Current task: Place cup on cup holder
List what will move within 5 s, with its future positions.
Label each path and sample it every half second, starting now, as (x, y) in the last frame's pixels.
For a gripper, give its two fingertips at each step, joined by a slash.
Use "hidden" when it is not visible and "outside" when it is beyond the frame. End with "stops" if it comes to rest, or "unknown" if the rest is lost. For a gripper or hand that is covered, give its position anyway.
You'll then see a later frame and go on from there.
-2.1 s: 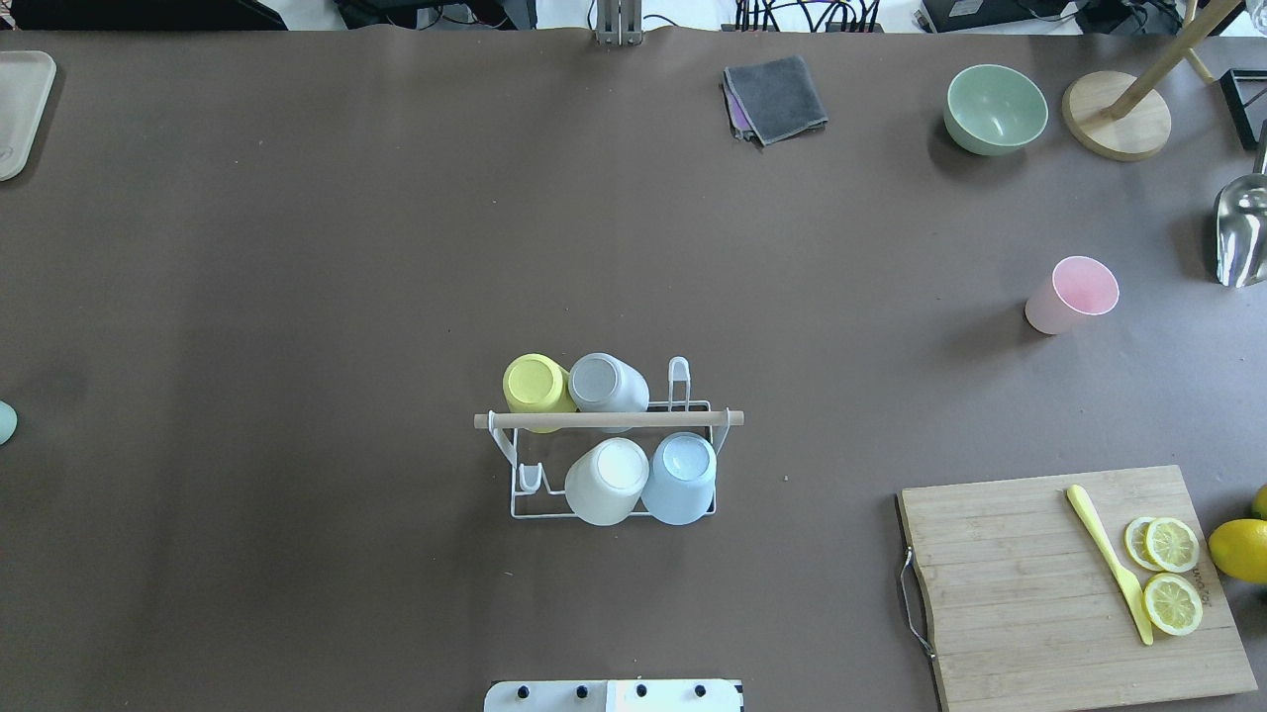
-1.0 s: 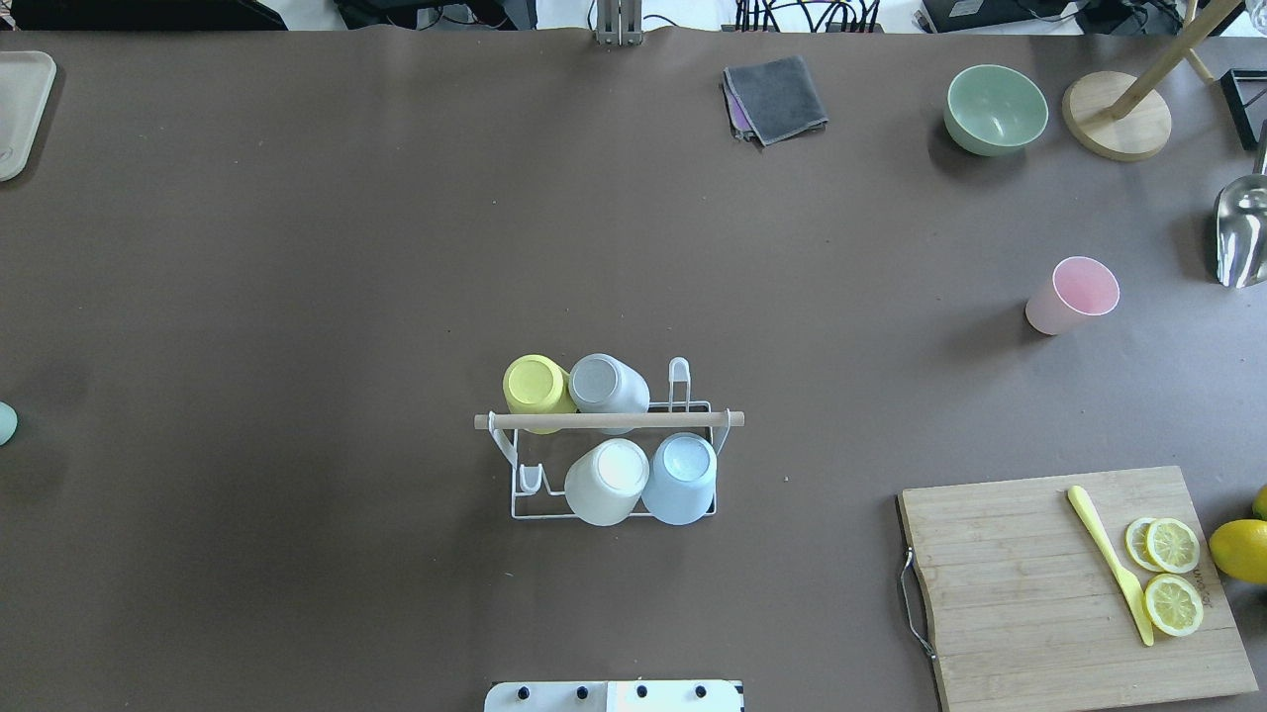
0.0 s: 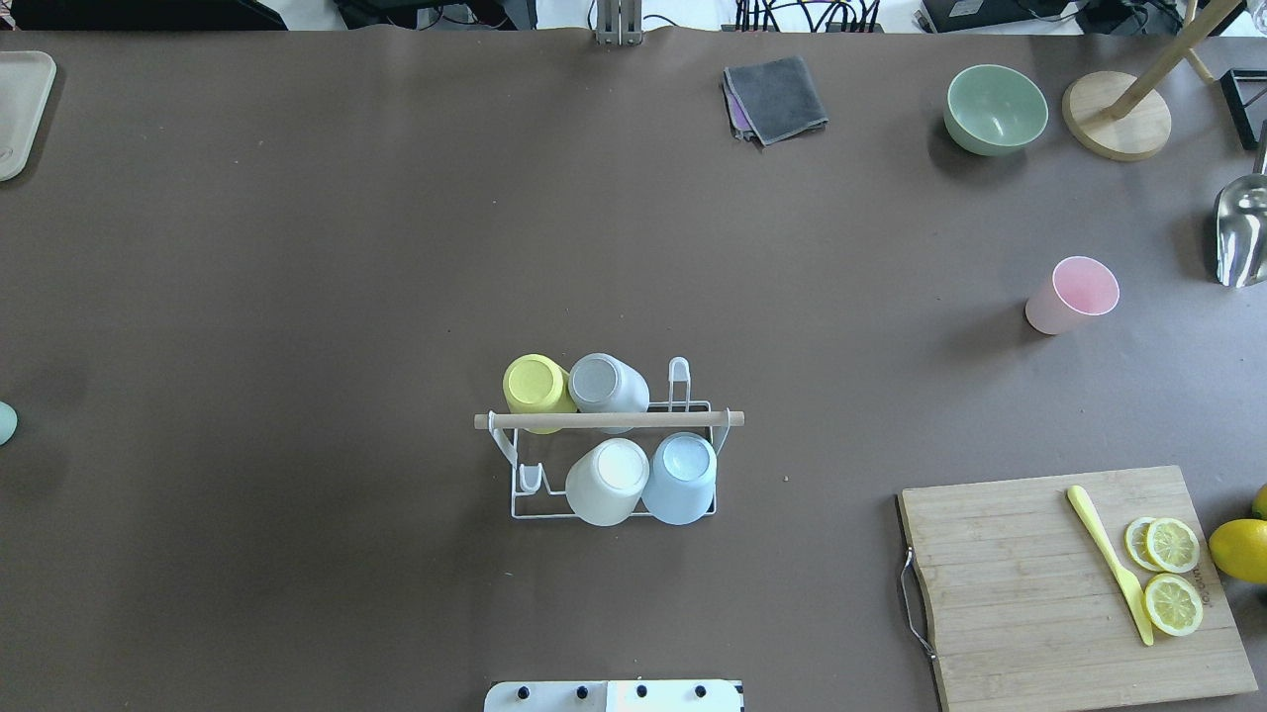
robot's left gripper: outside outside outside outside outside outside outside/(12, 383) (16, 323)/(14, 398) (6, 338)/outside outside outside
robot's right gripper: outside outside outside outside outside outside (1215, 206)/outside (1120, 215)/(1192, 192) (1067, 236)/(1132, 204) (1048, 263)/(1103, 220) (1045, 277)/(1083, 230)

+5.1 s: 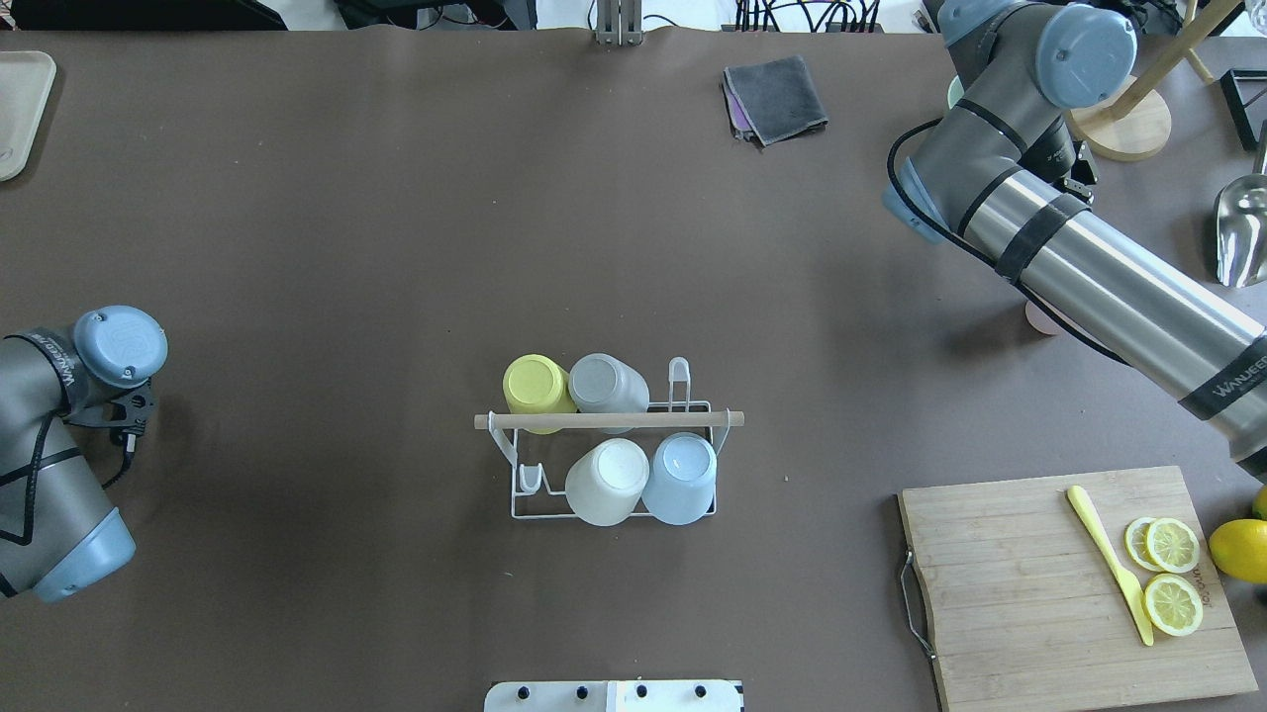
robot's left gripper: outside outside outside outside outside outside outside outside outside outside (21, 148)/(54, 211)
robot's right gripper: (1044, 281)/(1080, 234) (1032, 283)/(1064, 234) (1033, 289)/(1057, 237) (1029, 299)/(1051, 247) (1032, 305)/(1053, 254) (1040, 308)/(1059, 258) (1047, 313)/(1068, 262) (1055, 317)/(1076, 267) (1060, 322)/(1082, 271) (1052, 325)/(1076, 274) (1049, 331)/(1074, 279)

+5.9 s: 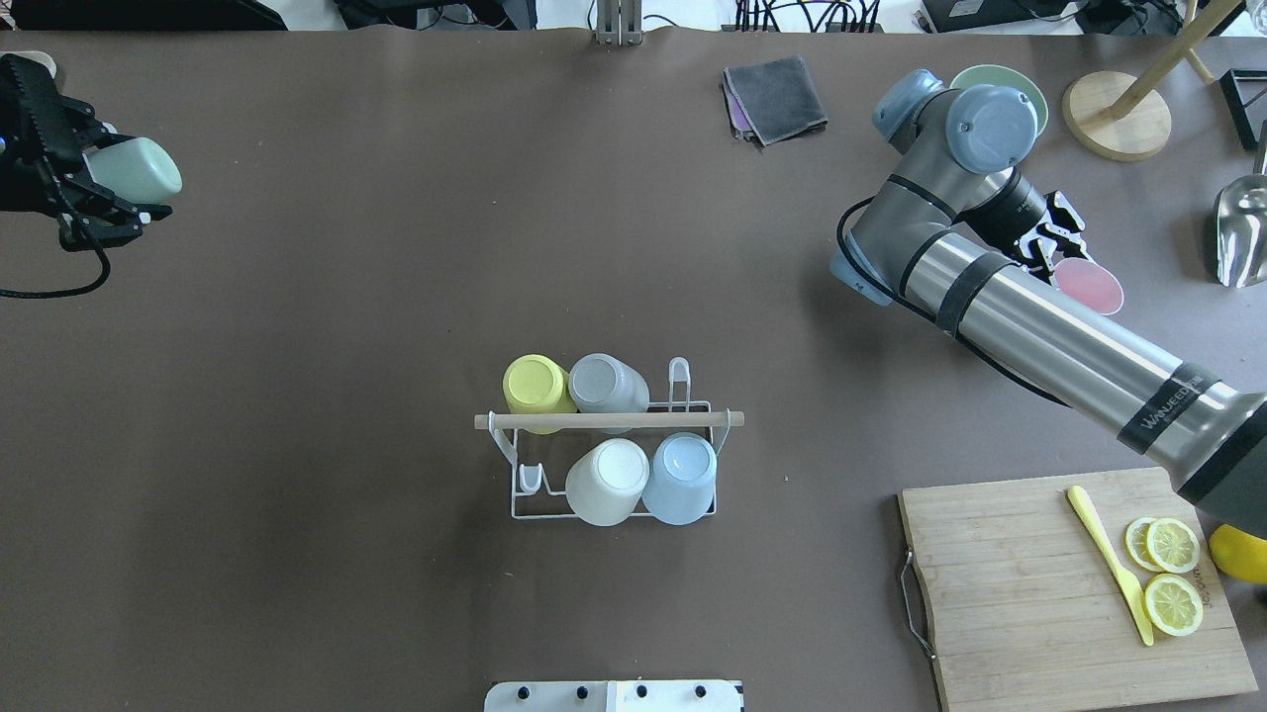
mint green cup: (135, 172) (154, 176) (196, 202) (300, 299) (407, 400) (460, 436) (492, 446) (508, 469) (514, 471) (512, 448) (523, 445)
pink cup: (1077, 297) (1089, 268) (1087, 223) (1025, 163) (955, 99) (923, 71) (907, 57) (842, 81) (802, 127) (779, 175) (742, 184)
robot's left gripper: (143, 144)/(165, 205) (158, 147)/(181, 208) (259, 211)/(275, 272) (367, 330)/(371, 402) (442, 386)/(442, 468) (509, 404)/(510, 489) (538, 406)/(539, 489) (545, 436)/(546, 516) (549, 429)/(554, 508) (540, 409)/(549, 485) (552, 408)/(562, 481)
robot's right gripper: (1069, 315)/(1086, 276) (1084, 285)/(1100, 247) (1075, 219)/(1095, 180) (1014, 162)/(1039, 129) (960, 122)/(984, 91) (928, 103)/(946, 66) (916, 89)/(934, 46) (833, 124)/(860, 77) (783, 183)/(809, 137) (772, 211)/(792, 167) (739, 222)/(752, 174)

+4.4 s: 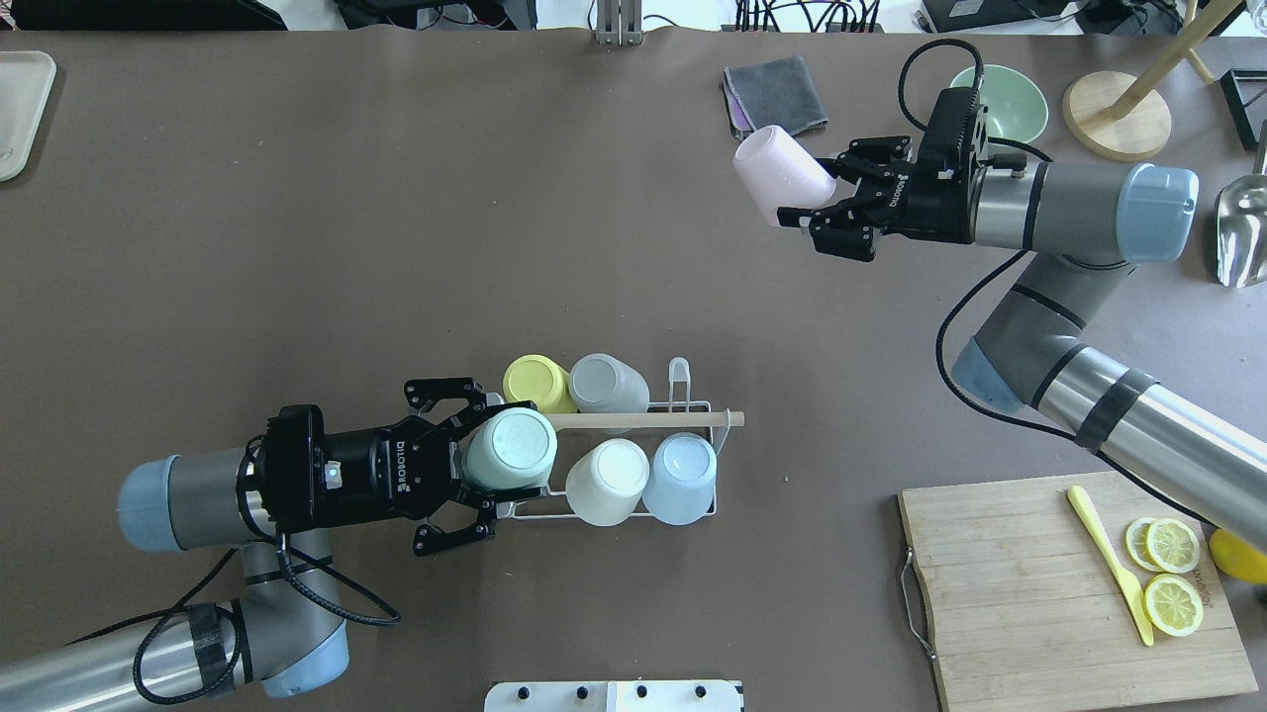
mint green cup: (511, 449) (521, 445) (527, 455) (530, 463) (529, 471) (528, 481) stops
pink cup: (784, 174) (748, 183) (673, 237) (645, 287) (652, 323) (660, 349) (665, 354) (673, 354) (675, 379) stops
robot's left gripper: (540, 410)/(549, 487) (550, 407)/(560, 481) (558, 419)/(567, 492) (560, 427)/(568, 499) (550, 416)/(561, 515) (544, 405)/(555, 506) (505, 371)/(519, 474) (429, 330)/(453, 432) (354, 270)/(387, 364) (262, 258)/(295, 344) (136, 322)/(175, 389)
robot's right gripper: (776, 211)/(797, 167) (747, 218)/(762, 170) (668, 275)/(674, 223) (653, 319)/(655, 263) (650, 366)/(649, 309) (666, 388)/(665, 329) (675, 393)/(674, 334) (679, 388)/(679, 330) (696, 397)/(694, 317) (734, 372)/(733, 291) (852, 310)/(853, 245)

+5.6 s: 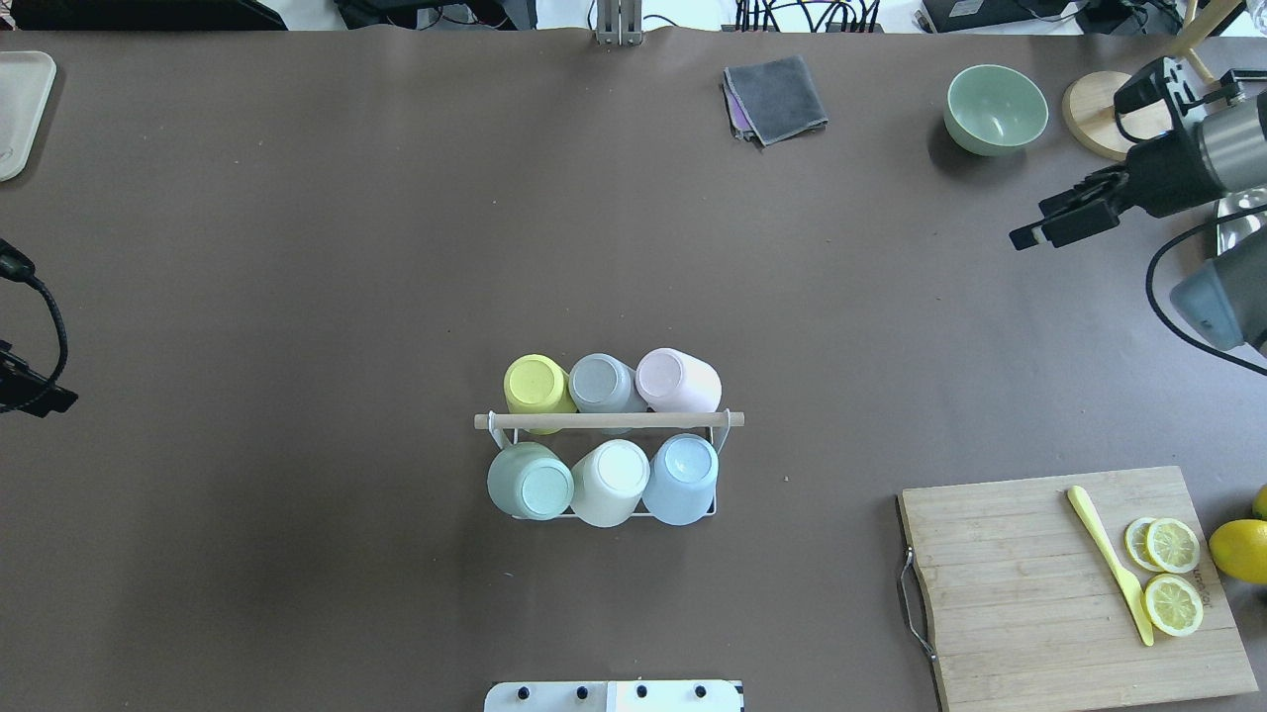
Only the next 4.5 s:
robot's left gripper: outside/(42, 397) outside outside outside outside outside outside stops
robot's right gripper: (1021, 238)/(1052, 213) (1153, 215)/(1219, 218) (1263, 200)/outside outside outside outside outside outside outside outside

